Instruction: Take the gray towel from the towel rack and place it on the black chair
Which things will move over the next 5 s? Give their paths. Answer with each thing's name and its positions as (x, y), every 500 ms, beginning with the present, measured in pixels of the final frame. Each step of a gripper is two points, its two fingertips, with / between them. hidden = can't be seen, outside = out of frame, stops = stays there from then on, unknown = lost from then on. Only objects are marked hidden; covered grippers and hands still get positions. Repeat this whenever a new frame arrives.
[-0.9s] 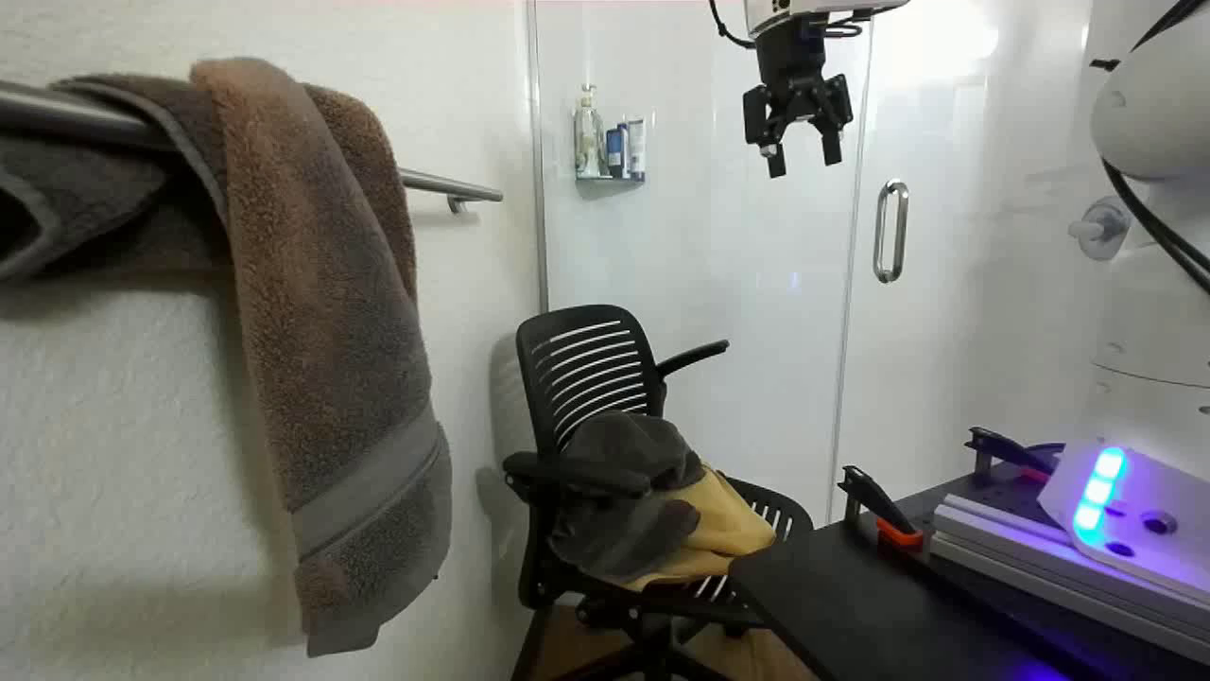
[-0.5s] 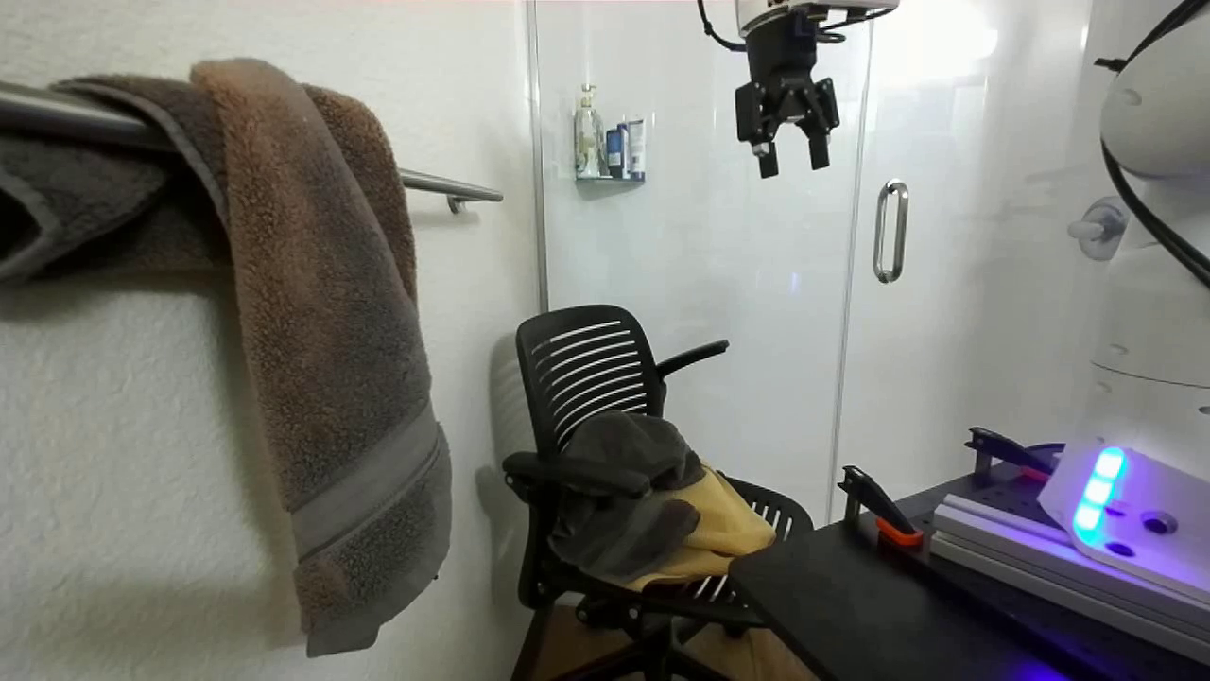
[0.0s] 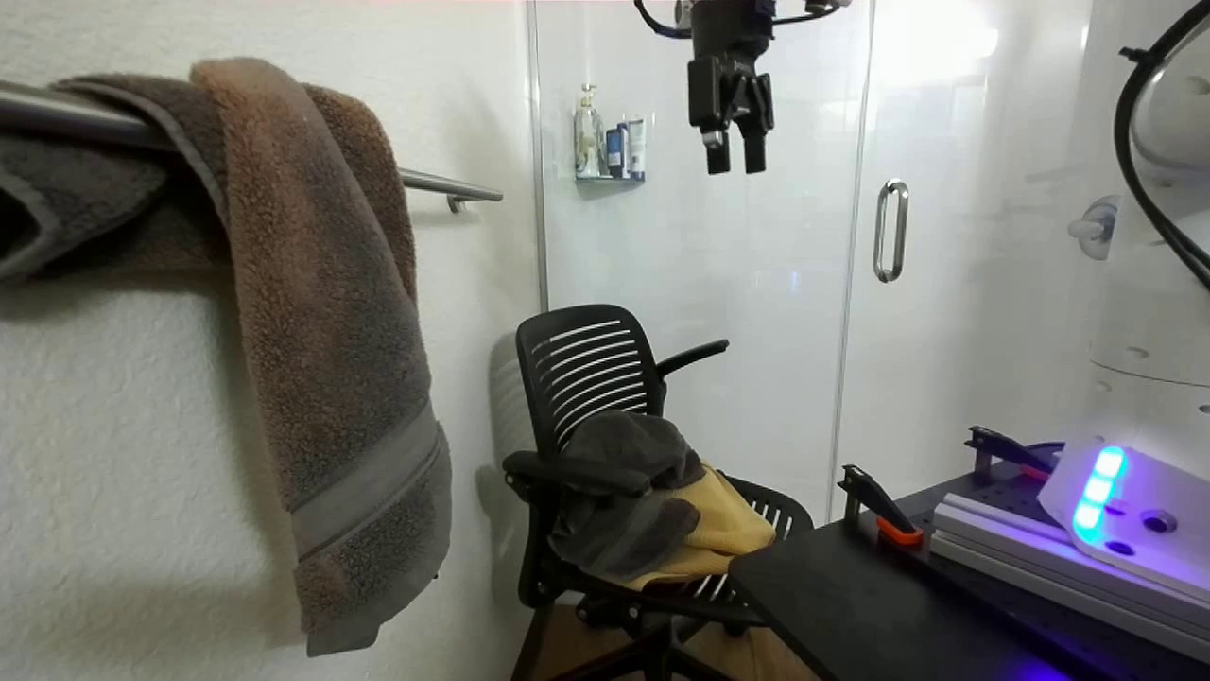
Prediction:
gripper: (754, 171)/(723, 172) (735, 166)/(713, 172) (661, 180)/(645, 170) (585, 167)/(567, 145) (547, 176)/(537, 143) (477, 185)/(457, 166) (448, 175)/(420, 142) (405, 152)/(375, 111) (392, 164)/(363, 138) (369, 151)/(347, 136) (358, 143)/(352, 140)

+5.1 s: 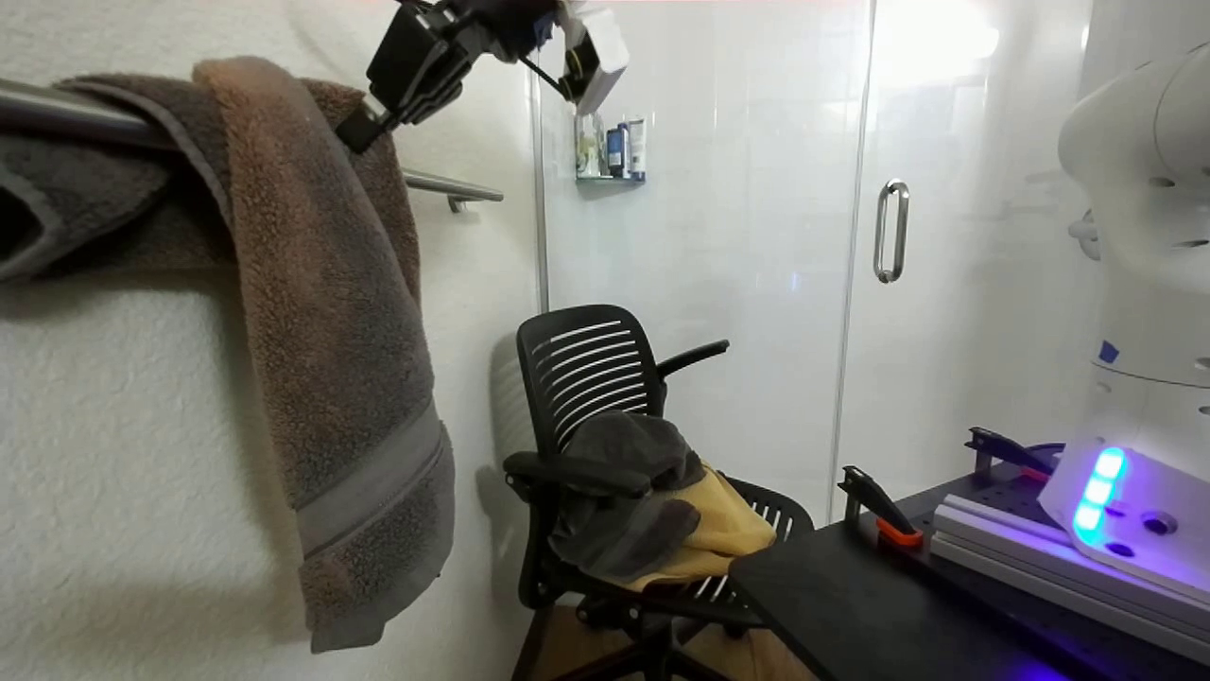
gray towel: (284, 318) (394, 250) (497, 219) (595, 208) (656, 190) (668, 202) (713, 240) (703, 233) (751, 261) (678, 280) (709, 282)
gripper: (359, 142)/(356, 141) (454, 123)/(452, 123) (586, 91)/(584, 91) (650, 69)/(647, 71) (681, 38)/(678, 38) (704, 42)/(702, 41) (709, 89)/(707, 87) (725, 92)/(722, 90) (737, 152)/(735, 150) (710, 169)/(708, 167) (696, 184)/(694, 183)

